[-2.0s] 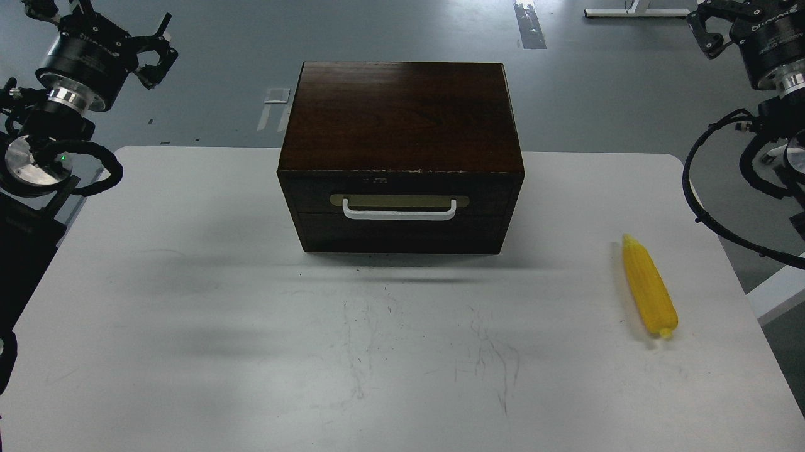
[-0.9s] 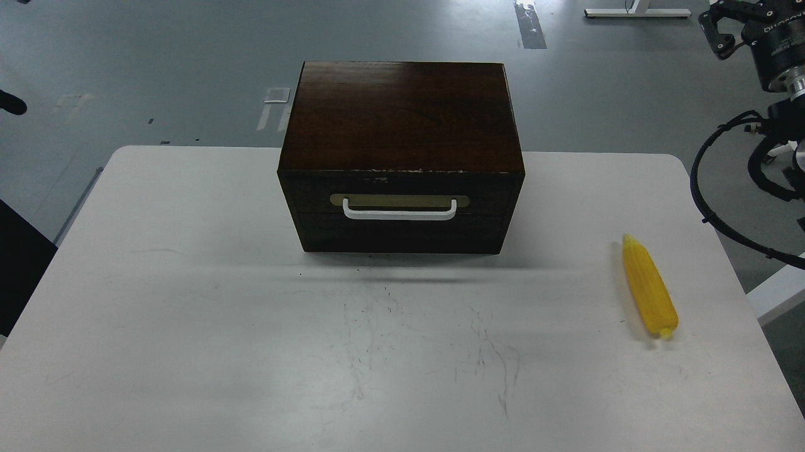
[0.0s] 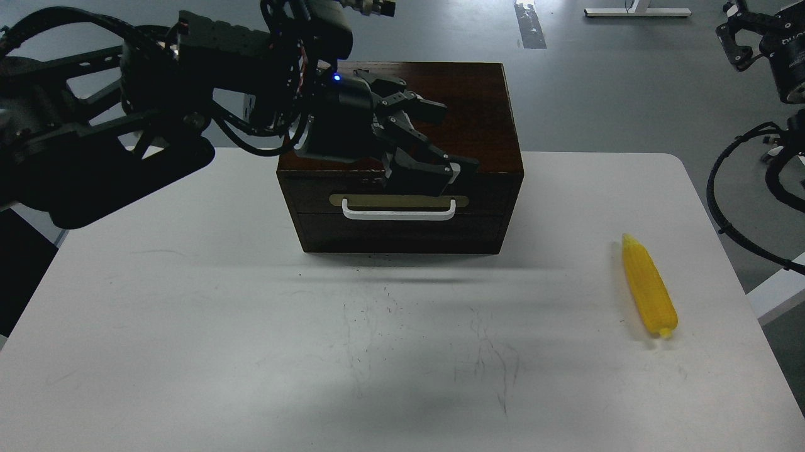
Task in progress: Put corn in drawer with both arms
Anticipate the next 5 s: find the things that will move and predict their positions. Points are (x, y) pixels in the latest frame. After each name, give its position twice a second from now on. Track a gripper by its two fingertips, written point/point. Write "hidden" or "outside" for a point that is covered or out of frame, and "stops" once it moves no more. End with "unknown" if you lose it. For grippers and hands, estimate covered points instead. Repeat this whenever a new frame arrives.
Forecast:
dark wooden drawer with white handle: (400, 196) (400, 196) (400, 196) (400, 196) (400, 196) (400, 196) (401, 199) (402, 205) (402, 212) (400, 220) (400, 222)
robot's left gripper: (475, 189)/(450, 134) (436, 248)/(427, 191) (410, 245)/(398, 193) (394, 252)/(383, 201) (390, 257)/(380, 205) (387, 264)/(379, 213) (395, 278)/(390, 225) (399, 299)/(397, 244) (409, 313)/(409, 257) (423, 317)/(422, 259) (423, 321)/(422, 262)
robot's right gripper: outside (796, 18)/(717, 58) (804, 9)/(723, 49) outside/(733, 44) outside/(734, 39) outside/(738, 36) outside/(750, 33) outside/(754, 33) outside/(759, 34) stops

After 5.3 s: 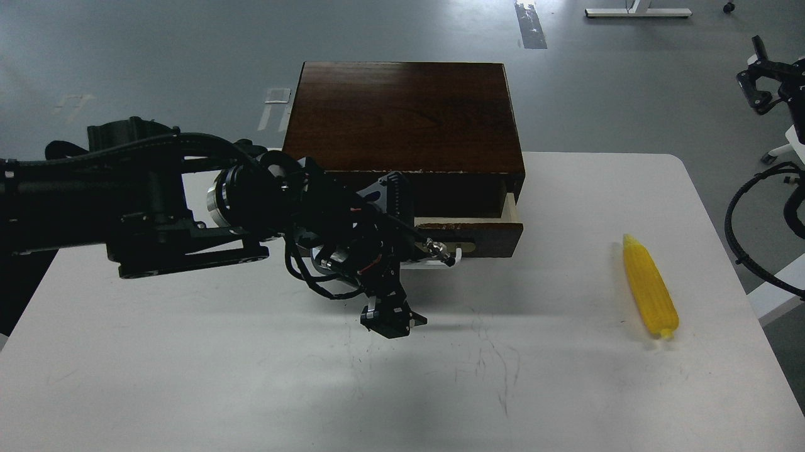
yellow corn cob: (649, 288) (649, 288) (649, 288) (649, 288) (649, 288) (649, 288) (649, 288) (649, 288) (649, 288) (638, 243) (598, 121)
robot's left gripper: (424, 328)/(425, 269) (430, 343)/(433, 281) (542, 209)/(509, 166) outside outside outside outside outside outside outside outside
robot's right gripper: outside/(765, 36) outside/(778, 38) outside/(787, 39) (776, 10)/(753, 72) (690, 159)/(720, 192) (681, 223)/(724, 232) (621, 237)/(660, 243) (630, 259)/(663, 262) (628, 258)/(657, 260) (638, 268)/(647, 269) (599, 110)/(600, 110)

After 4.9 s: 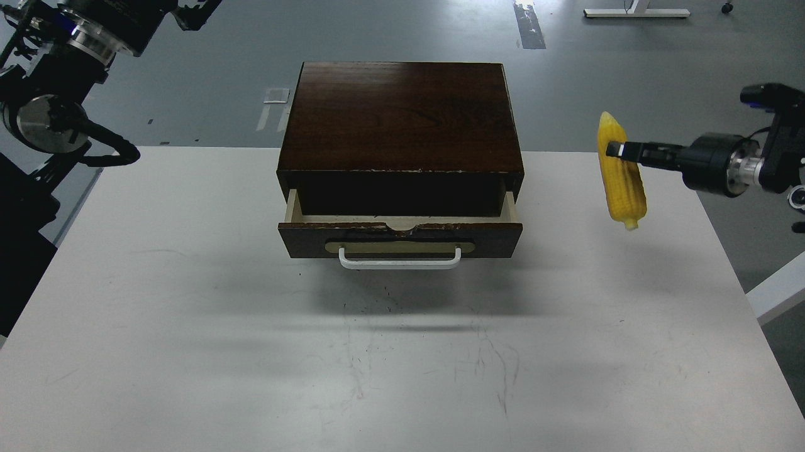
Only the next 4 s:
yellow corn cob: (621, 172) (499, 133) (432, 174) (437, 194) (433, 198) (403, 186) (382, 179) (383, 185) (384, 186)
robot's right gripper: (617, 155)/(618, 155) (466, 75)/(467, 74) (412, 181)/(413, 180) (416, 201)/(416, 185) (420, 219)/(420, 177) (403, 208)/(410, 146) outside outside outside

